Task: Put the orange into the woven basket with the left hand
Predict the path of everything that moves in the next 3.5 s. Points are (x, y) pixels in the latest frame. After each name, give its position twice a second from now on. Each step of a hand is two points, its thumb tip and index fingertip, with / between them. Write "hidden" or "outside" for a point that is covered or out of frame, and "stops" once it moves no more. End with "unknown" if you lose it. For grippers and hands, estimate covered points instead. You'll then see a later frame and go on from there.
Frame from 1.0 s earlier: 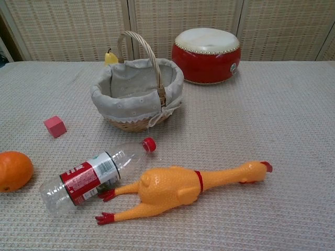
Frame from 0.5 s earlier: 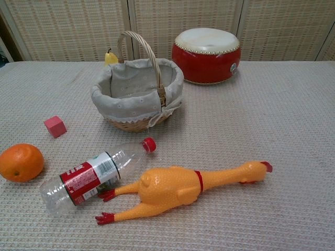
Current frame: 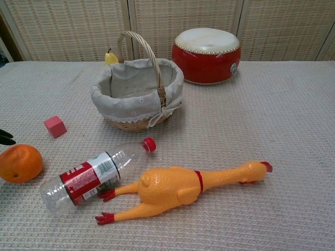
orange: (20, 164) (20, 164) (23, 148) (45, 107) (117, 71) (147, 69) (131, 78) (126, 97)
woven basket with cloth lining: (138, 91) (138, 91) (138, 91) (138, 91) (139, 91) (146, 92) (140, 93) (132, 92)
left robot hand: (0, 180)/(15, 143) (0, 183)/(48, 147) (10, 167)/(53, 133) (38, 125)/(68, 94) (112, 89)/(136, 58) (143, 84)/(162, 57) (119, 78)/(136, 49) (98, 74)/(116, 40)

